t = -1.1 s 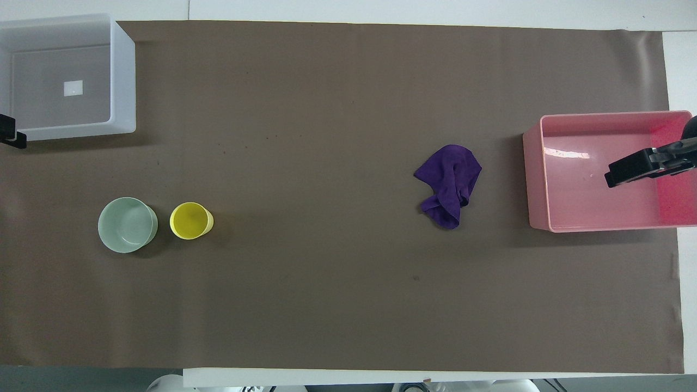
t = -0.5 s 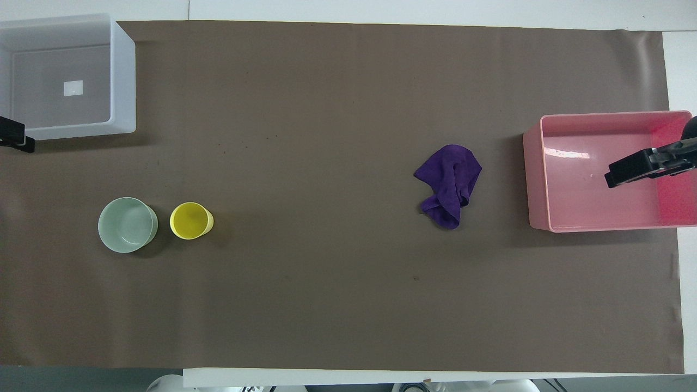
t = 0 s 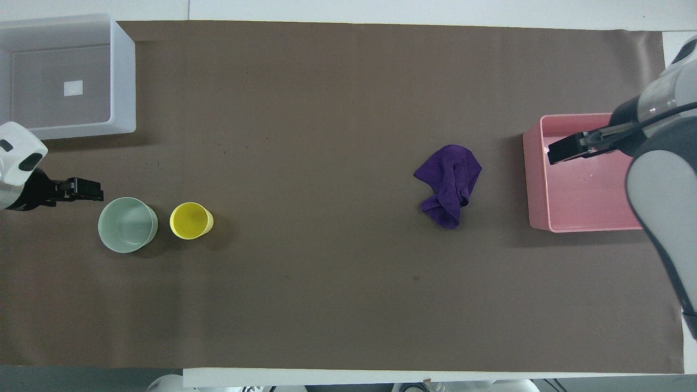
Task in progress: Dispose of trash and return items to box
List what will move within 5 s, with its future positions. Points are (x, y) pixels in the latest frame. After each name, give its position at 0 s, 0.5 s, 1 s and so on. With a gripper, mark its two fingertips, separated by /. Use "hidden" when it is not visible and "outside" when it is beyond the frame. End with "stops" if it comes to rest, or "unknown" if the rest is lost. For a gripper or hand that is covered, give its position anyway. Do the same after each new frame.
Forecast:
pale green bowl: (127, 225) (122, 218) (113, 206) (58, 123) (56, 91) (67, 91) stops
yellow cup: (192, 221) (192, 221) (192, 221) (192, 221) (192, 221) (192, 221) (192, 221) (192, 221) (192, 221) (184, 210) (69, 118)
purple cloth: (449, 184) (449, 184) (449, 184) (451, 183) (477, 174) (539, 167) (643, 183) (603, 184) (586, 184) (576, 185) (576, 185)
robot's left gripper: (98, 195)/(54, 200) (121, 214)/(97, 217) (92, 211)/(91, 211) (20, 124)/(18, 124) (34, 96)/(32, 96) (46, 85)/(26, 90) (26, 100)/outside (166, 205)/(122, 212) (186, 226)/(147, 234) (170, 215)/(167, 216) (45, 128)/(44, 129)
robot's right gripper: (602, 148)/(552, 159) (515, 151)/(473, 159) (472, 167)/(436, 173) (460, 174)/(448, 176) (479, 162)/(475, 162) (552, 154)/(547, 155) (657, 170)/(651, 171) (614, 173)/(609, 174) (598, 174)/(589, 176) (617, 168)/(583, 174) (588, 148)/(549, 155)

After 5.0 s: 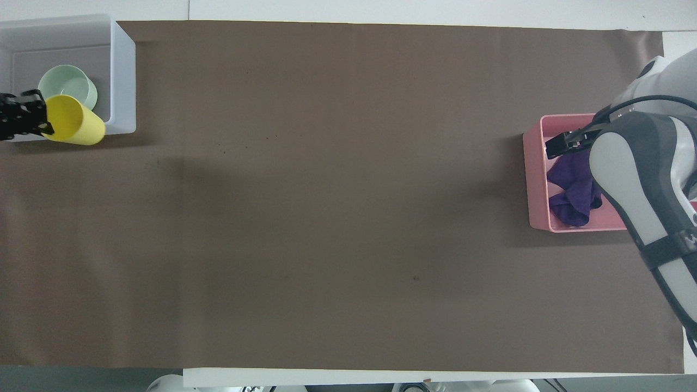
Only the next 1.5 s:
yellow cup: (72, 121) (20, 81) (52, 90) (54, 95)
robot's left gripper: (57, 135)/(56, 136) outside (40, 94)/(28, 99) (23, 105)/outside
robot's right gripper: (591, 150)/(552, 156) (565, 147)/(523, 153) (623, 142)/(571, 150) (660, 164)/(602, 173)

